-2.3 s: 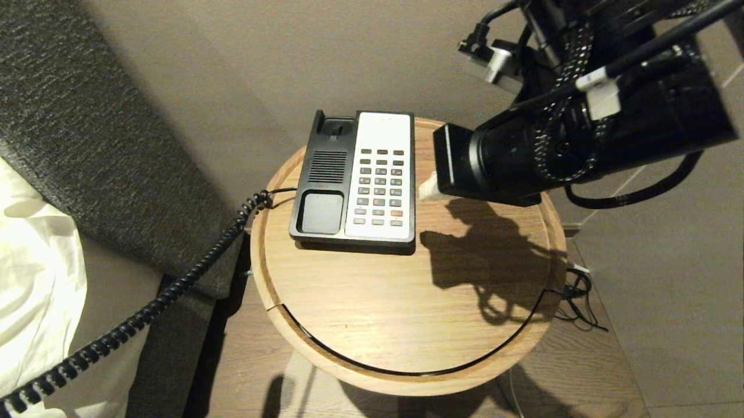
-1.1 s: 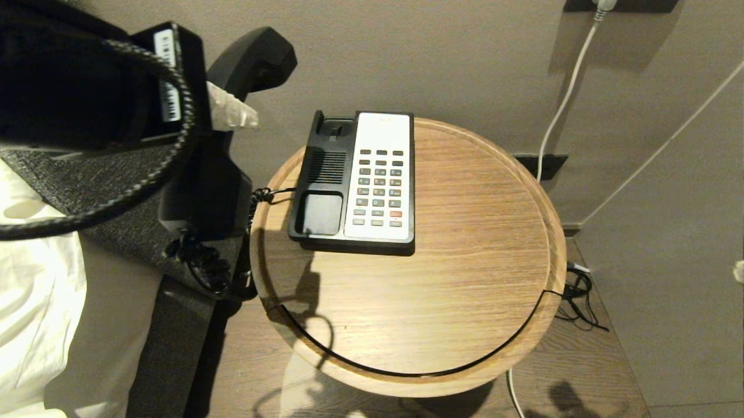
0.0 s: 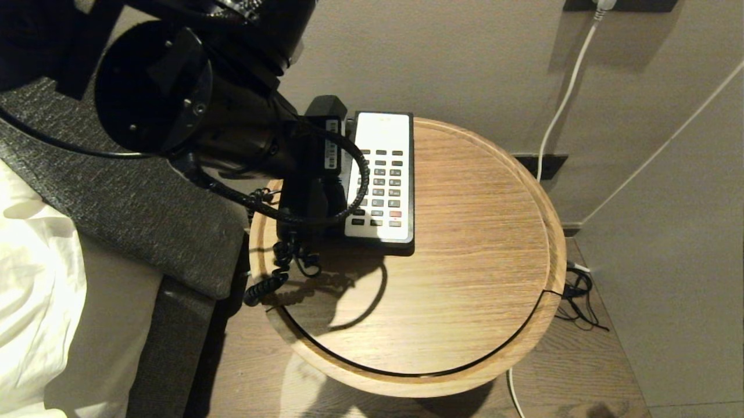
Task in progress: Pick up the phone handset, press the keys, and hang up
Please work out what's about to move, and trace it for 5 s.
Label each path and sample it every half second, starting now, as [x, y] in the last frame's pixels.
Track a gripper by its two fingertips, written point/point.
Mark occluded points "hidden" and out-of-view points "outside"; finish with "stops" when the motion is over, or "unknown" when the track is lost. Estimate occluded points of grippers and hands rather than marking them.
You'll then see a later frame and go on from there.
robot's left gripper: [292, 163]/[324, 164] [301, 166]/[332, 167] [300, 167]/[330, 168] [304, 166]/[334, 168] [307, 170]/[337, 171] [300, 172]/[347, 176] [275, 159]/[345, 162] [254, 148]/[309, 147] [280, 165]/[284, 165] [286, 175]/[289, 175] [291, 174]/[294, 174]

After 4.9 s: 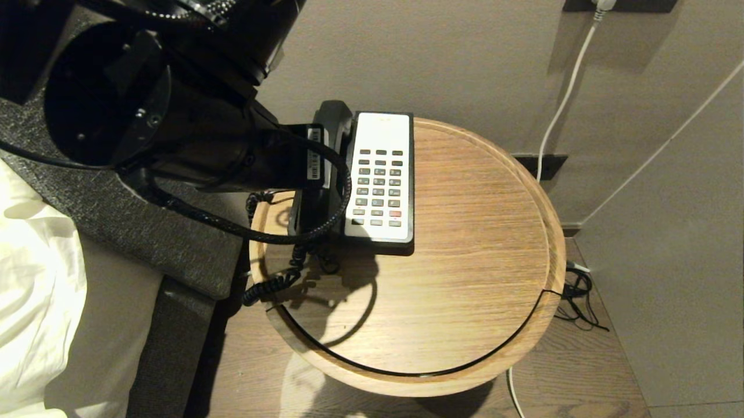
robot's left gripper: [290, 174]/[293, 174] [291, 176]/[294, 177] [285, 176]/[288, 176] [252, 198]/[256, 198] [273, 241]/[277, 242] [301, 248]/[304, 249] [306, 251]/[310, 251] [298, 246]/[301, 247] [302, 238]/[306, 238] [296, 248]/[299, 249] [255, 249]/[258, 249]

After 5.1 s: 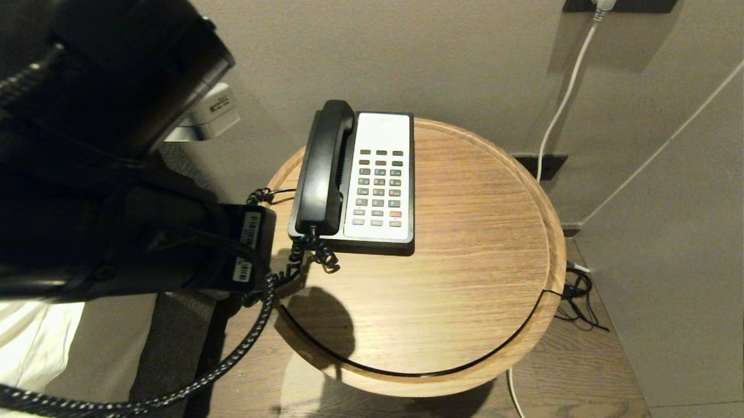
robot's left gripper: [248, 249]/[252, 250] [202, 252]/[206, 252] [132, 262]/[137, 262] [86, 211]/[90, 210] [30, 183]/[33, 182] [13, 182]/[16, 180] [10, 192]/[13, 190] [2, 198]/[6, 196] outside outside outside
robot's right gripper: outside outside outside [472, 214]/[474, 214] [395, 226]/[397, 226] [386, 226]/[388, 226] [387, 233]/[389, 233] [383, 239]/[384, 239] [382, 241]/[384, 241] [371, 231]/[373, 231] [372, 231]/[374, 231]

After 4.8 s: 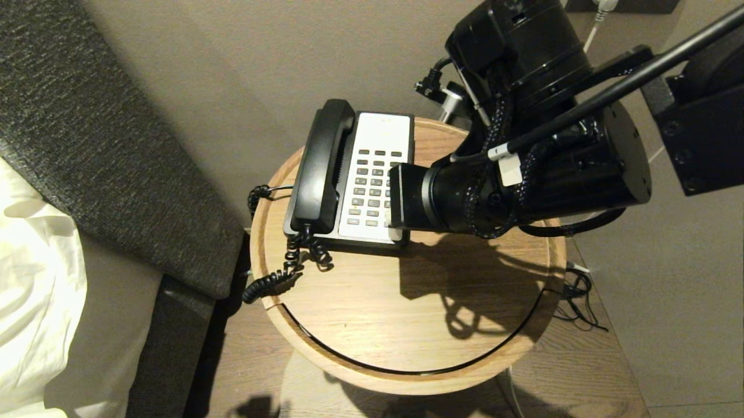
robot's right gripper: [373, 231]/[375, 231] [372, 235]/[374, 235] [377, 231]/[379, 231] [381, 234]/[383, 234] [442, 200]/[444, 200] [742, 183]/[742, 183] outside outside outside outside outside

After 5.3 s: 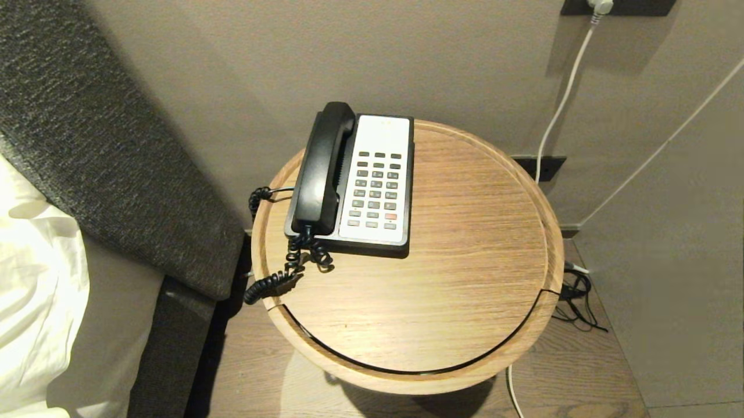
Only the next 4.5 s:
black phone handset: [322, 167] [322, 167] [322, 167] [322, 167] [322, 167] [326, 174] [332, 185] [337, 198] [340, 209] [343, 220]
telephone base with white keypad: [352, 183] [352, 183] [352, 183] [352, 183] [352, 183] [354, 189] [357, 198] [360, 210] [361, 220] [363, 230]

